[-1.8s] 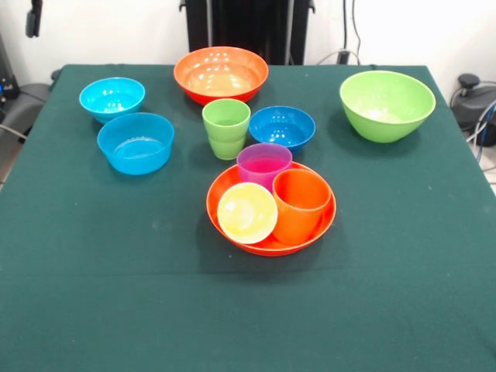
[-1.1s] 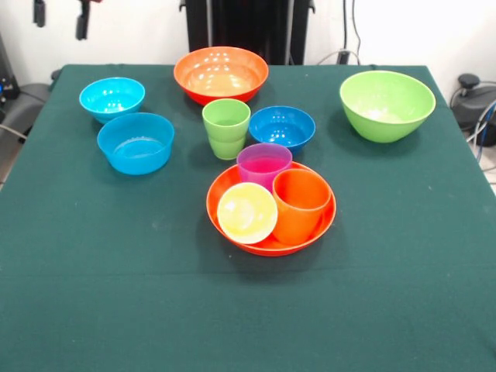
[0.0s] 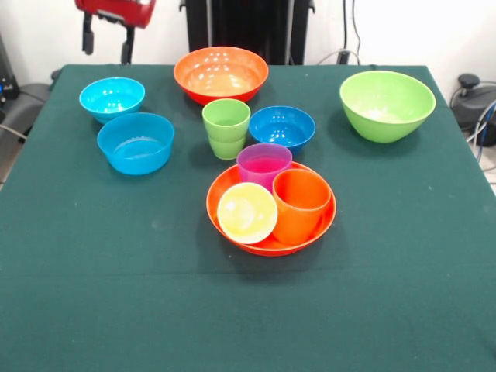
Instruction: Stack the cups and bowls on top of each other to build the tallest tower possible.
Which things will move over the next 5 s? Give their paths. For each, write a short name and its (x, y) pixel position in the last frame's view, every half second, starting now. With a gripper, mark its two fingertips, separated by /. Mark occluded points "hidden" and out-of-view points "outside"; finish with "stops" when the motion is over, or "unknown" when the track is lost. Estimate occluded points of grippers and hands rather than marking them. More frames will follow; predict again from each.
gripper: (124, 66)/(97, 58) (142, 90)/(116, 84) (152, 96)/(128, 91) (159, 99)/(135, 95) (158, 100)/(134, 96) (136, 100)/(112, 95) (124, 101)/(99, 94) (121, 103)/(97, 96) (129, 106)/(105, 100) (142, 105)/(118, 100) (144, 104)/(120, 99)

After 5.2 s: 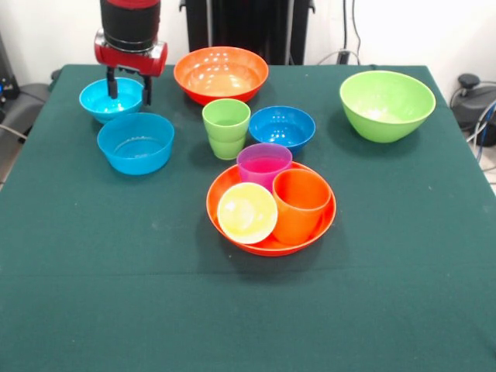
glossy light blue bowl: (112, 100) (112, 100) (112, 100) (112, 100) (114, 99) (116, 99) (119, 99) (122, 98) (122, 98) (111, 101) (74, 93)
gripper: (144, 104)/(120, 99) (140, 104)/(117, 99) (144, 107)/(121, 102) (163, 106)/(141, 102) (167, 106)/(145, 103) (169, 107)/(147, 103) (162, 104)/(153, 102) (154, 102)/(154, 102) (153, 101)/(153, 101) (146, 102)/(146, 102) (108, 90)/(108, 90)

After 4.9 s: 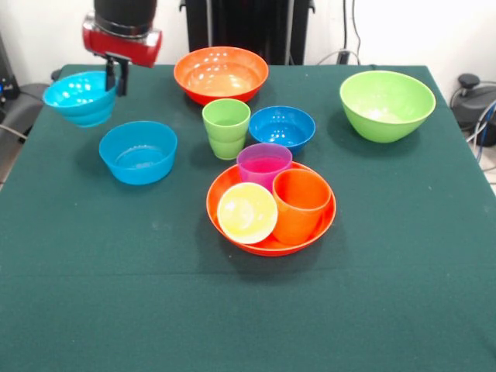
glossy light blue bowl: (82, 98) (43, 73) (36, 71) (69, 86) (108, 84) (153, 69) (154, 66) (155, 74) (184, 73) (248, 84) (295, 85)
gripper: (117, 94)/(117, 94) (84, 72)/(84, 72) (79, 64)/(79, 64) (119, 73)/(119, 73) (159, 73)/(159, 73) (210, 53)/(210, 53) (218, 42)/(218, 42) (215, 53)/(215, 53) (253, 52)/(253, 52) (313, 56)/(313, 56) (355, 56)/(355, 56)

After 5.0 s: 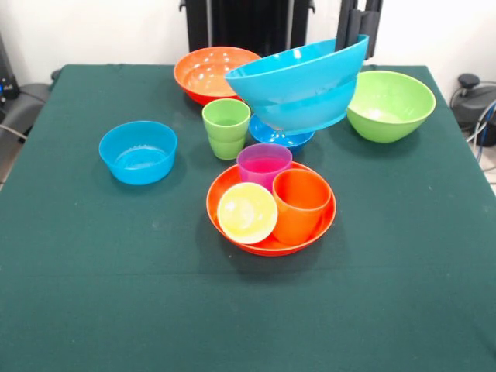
glossy light blue bowl: (299, 85) (296, 77) (279, 97) (264, 114) (257, 119) (252, 119) (237, 121) (224, 125) (247, 131) (273, 132) (272, 138)
gripper: (362, 55)/(362, 55) (355, 49)/(355, 49) (337, 74)/(337, 74) (322, 93)/(322, 93) (318, 94)/(318, 94) (315, 94)/(315, 94) (295, 95)/(295, 95) (286, 98)/(286, 98) (311, 109)/(311, 109) (327, 111)/(327, 111) (321, 121)/(321, 121)

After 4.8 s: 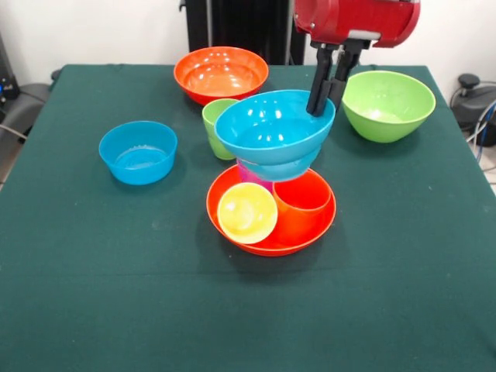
glossy light blue bowl: (276, 133) (269, 143) (257, 150) (238, 146) (227, 142) (227, 142) (227, 142) (227, 142) (228, 142) (230, 141) (239, 146)
gripper: (326, 113)/(326, 113) (321, 125)/(321, 125) (311, 131)/(311, 131) (292, 130)/(292, 130) (279, 125)/(279, 125) (279, 125)/(279, 125) (280, 125)/(280, 125) (280, 125)/(280, 125) (281, 125)/(281, 125) stops

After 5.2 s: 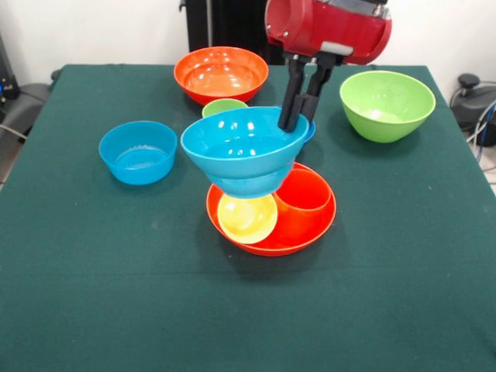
glossy light blue bowl: (246, 150) (251, 137) (253, 134) (254, 135) (253, 135) (238, 117) (232, 109) (232, 110) (235, 115) (243, 117) (253, 120)
gripper: (297, 130)/(297, 130) (308, 115)/(308, 115) (309, 111)/(309, 111) (310, 111)/(310, 111) (309, 112)/(309, 112) (290, 99)/(290, 99) (282, 93)/(282, 93) (282, 93)/(282, 93) (284, 99)/(284, 99) (294, 100)/(294, 100) (306, 102)/(306, 102)

